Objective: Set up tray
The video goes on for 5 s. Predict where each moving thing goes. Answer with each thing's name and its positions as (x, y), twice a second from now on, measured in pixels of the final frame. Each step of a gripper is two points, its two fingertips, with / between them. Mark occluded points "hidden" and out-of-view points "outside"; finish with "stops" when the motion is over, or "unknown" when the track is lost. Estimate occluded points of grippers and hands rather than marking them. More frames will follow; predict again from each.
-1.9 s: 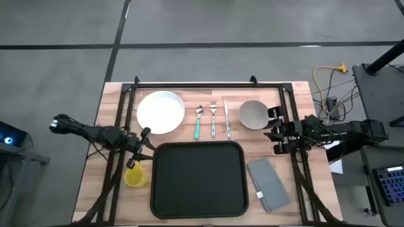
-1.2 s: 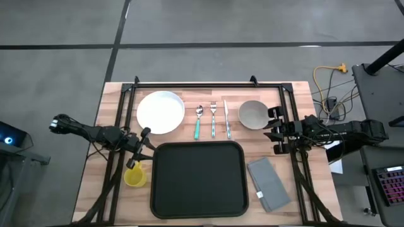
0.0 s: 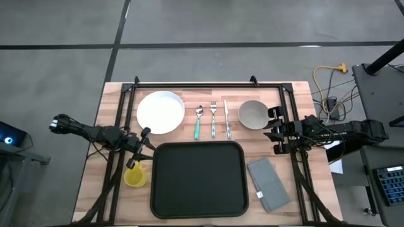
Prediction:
robot's left gripper: (158, 152)/(156, 158) (158, 152)/(156, 158) (158, 152)/(156, 158) (158, 152)/(156, 158) (158, 151)/(156, 158) (157, 149)/(155, 156) (155, 147)/(152, 154) (154, 146)/(150, 152) (151, 142)/(148, 149) (150, 142)/(146, 148) (168, 148)/(165, 155)

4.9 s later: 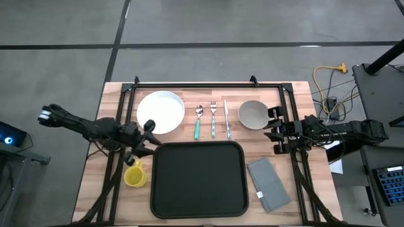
robot's left gripper: (165, 146)/(161, 153) (171, 157)/(168, 164) (167, 160)/(165, 168) (164, 164)/(165, 171) (152, 174)/(154, 181) (142, 177)/(145, 183) (139, 181)/(142, 187) (138, 179)/(141, 185) (138, 180)/(141, 185) (134, 185)/(135, 185) (138, 181)/(138, 181)

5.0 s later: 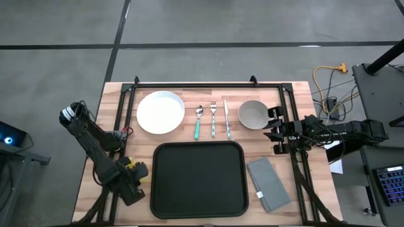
yellow mug: (135, 172) (151, 155) (162, 150) stops
robot's left gripper: (138, 181)/(138, 181) (156, 164)/(156, 164) (166, 158)/(166, 158) (167, 160)/(168, 160) (167, 160)/(168, 160) (166, 160)/(166, 161) (165, 157)/(167, 164) (165, 154)/(167, 163) (158, 139)/(159, 148) (165, 127)/(168, 135) (177, 118)/(181, 125)

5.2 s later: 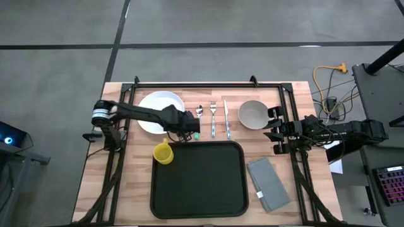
white plate: (160, 112) (160, 112) (160, 112) (163, 110) (166, 107) (170, 108) (178, 113) (185, 118) (201, 130) (210, 155) (205, 173)
robot's left gripper: (177, 118)/(181, 125) (177, 117)/(181, 123) (178, 119)/(182, 125) (176, 119)/(180, 125) (178, 123)/(178, 123) (176, 120)/(176, 120) (177, 118)/(177, 118) (182, 139)/(182, 139) (193, 151)/(193, 151) (200, 177)/(200, 177) (193, 195)/(193, 195)

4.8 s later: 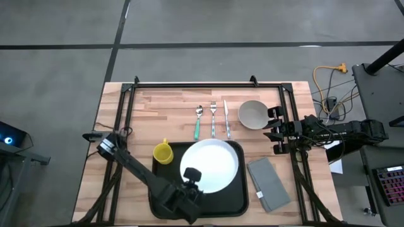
white plate: (209, 166) (198, 183) (191, 185) (183, 186) stops
robot's left gripper: (197, 187)/(197, 187) (185, 204)/(185, 204) (177, 205)/(177, 205) (174, 210)/(174, 210) (173, 212)/(173, 213) (173, 210)/(171, 216) (173, 211)/(172, 217) (178, 224)/outside (176, 222)/outside (155, 197)/(150, 202) (144, 190)/(138, 195)

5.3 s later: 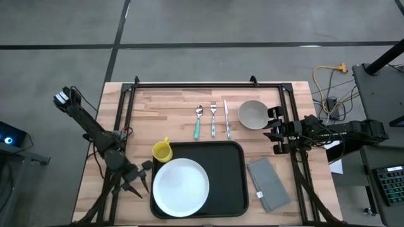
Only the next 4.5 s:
robot's left gripper: (148, 193)/(142, 197) (144, 190)/(139, 195) (134, 185)/(128, 189) (131, 182)/(126, 186) (133, 182)/(127, 185) (133, 182)/(127, 186) (135, 183)/(129, 187) (135, 184)/(130, 187) (131, 181)/(125, 184) (132, 181)/(126, 185)
robot's right gripper: (264, 133)/(264, 129) (264, 133)/(264, 129) (264, 133)/(264, 129) (264, 133)/(264, 129) (264, 133)/(264, 129) (264, 133)/(264, 129) (264, 133)/(264, 129) (265, 132)/(264, 129) (260, 129)/(259, 126) (251, 121)/(251, 118)

